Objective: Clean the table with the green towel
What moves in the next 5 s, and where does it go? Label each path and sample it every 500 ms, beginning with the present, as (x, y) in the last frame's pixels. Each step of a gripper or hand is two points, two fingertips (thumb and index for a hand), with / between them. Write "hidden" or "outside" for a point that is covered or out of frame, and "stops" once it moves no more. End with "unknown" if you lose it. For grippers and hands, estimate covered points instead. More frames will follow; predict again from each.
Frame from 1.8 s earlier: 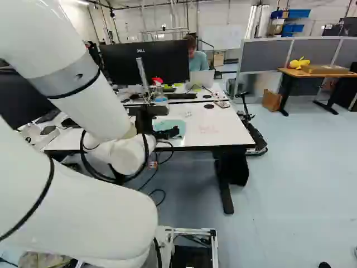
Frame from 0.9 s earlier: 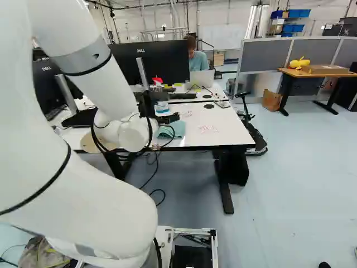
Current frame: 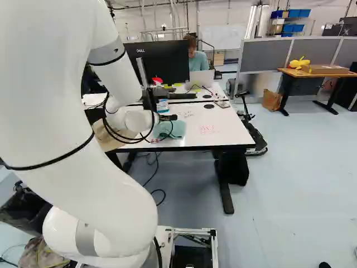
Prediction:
green towel: (170, 129) (170, 129) (170, 129) (170, 129) (170, 128) (173, 126) (181, 122) (190, 123) (198, 123) (204, 125) (204, 128)
robot's right gripper: (154, 118)/(176, 118) (155, 129)/(177, 129) (158, 129)/(179, 130) (162, 127)/(182, 128) (170, 128)/(174, 128) (173, 123)/(176, 123) (181, 119)/(184, 119) (189, 119)/(193, 120) (198, 121)/(201, 122) (204, 123)/(207, 124) (203, 127)/(207, 128)

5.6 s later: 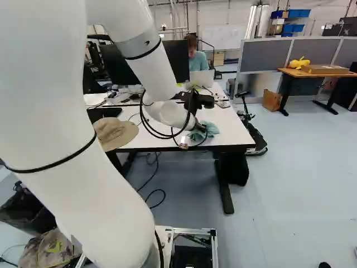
green towel: (203, 131) (203, 133) (210, 132) (217, 130) (216, 127) (209, 126) (201, 126) (200, 128) (206, 130) (207, 129) (208, 127)
robot's right gripper: (203, 130)/(206, 131) (202, 133)/(206, 134) (210, 132)/(213, 133) (218, 131)/(222, 132) (216, 126)/(219, 127) (208, 124)/(211, 124) (200, 124)/(203, 124) (199, 128)/(202, 128) (206, 130)/(209, 131) (214, 130)/(218, 131) (215, 125)/(218, 126)

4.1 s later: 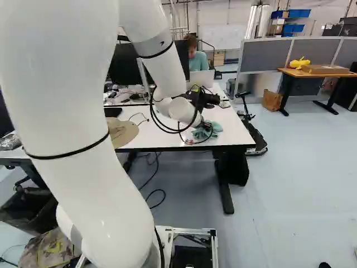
green towel: (207, 130) (207, 128) (208, 127) (207, 126) (202, 128) (204, 131) (212, 131) (214, 128) (207, 124) (199, 124) (192, 124)
robot's right gripper: (207, 130)/(211, 131) (215, 129)/(219, 130) (214, 125)/(217, 126) (206, 124)/(210, 125) (201, 128)/(204, 129) (204, 131)/(208, 132) (213, 131)/(217, 132) (215, 126)/(219, 127) (207, 122)/(211, 123) (199, 121)/(202, 122) (192, 122)/(195, 122)

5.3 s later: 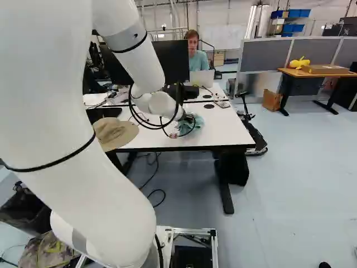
green towel: (190, 124) (189, 124) (189, 125) (189, 125) (184, 125) (182, 125) (181, 120) (181, 115) (181, 111) stops
robot's right gripper: (189, 122)/(193, 122) (193, 122)/(196, 123) (195, 123)/(198, 125) (190, 123)/(193, 125) (183, 123)/(186, 125) (183, 123)/(186, 125) (183, 117)/(186, 118) (183, 113)/(186, 114) (181, 109)/(184, 110) (179, 106)/(182, 106) (183, 107)/(186, 107)

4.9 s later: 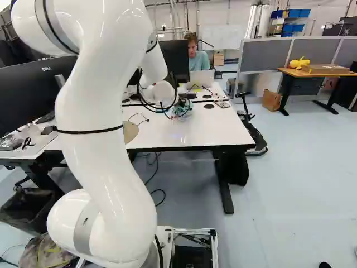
green towel: (181, 108) (183, 110) (186, 113) (187, 115) (187, 115) (187, 116) (192, 115) (195, 113) (191, 113) (186, 113) (181, 113)
person's hand: outside outside outside (197, 57)/(197, 54) (197, 57)/(196, 54) (198, 58)/(200, 55) (201, 59)/(204, 55) stops
robot's right gripper: (182, 106)/(185, 106) (187, 108)/(190, 108) (187, 112)/(190, 112) (187, 115)/(190, 115) (187, 117)/(190, 117) (187, 117)/(190, 117) (193, 115)/(196, 115) (197, 112)/(199, 113) (192, 110)/(195, 110) (186, 111)/(188, 111) (181, 114)/(184, 114)

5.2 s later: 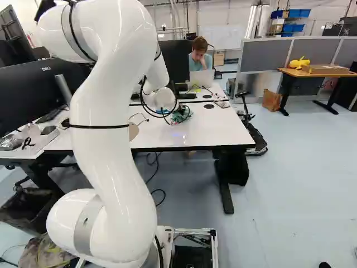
green towel: (180, 114) (186, 117) (192, 118) (200, 116) (201, 114) (196, 112) (189, 112) (184, 112) (185, 113) (186, 115) (189, 116)
person's hand: (200, 59)/(202, 55) (201, 59)/(203, 55) (201, 59)/(203, 55) (199, 58)/(201, 54) (199, 58)/(200, 53) (199, 58)/(200, 53) (199, 58)/(200, 53) (199, 58)/(200, 53) (196, 59)/(197, 55) (194, 61)/(195, 57) (190, 63)/(191, 60)
robot's right gripper: (181, 115)/(184, 115) (186, 118)/(189, 118) (193, 119)/(196, 119) (201, 118)/(204, 118) (202, 114)/(205, 115) (196, 112)/(199, 112) (189, 111)/(192, 111) (183, 112)/(185, 112) (179, 115)/(182, 115) (183, 117)/(186, 117) (190, 116)/(193, 116)

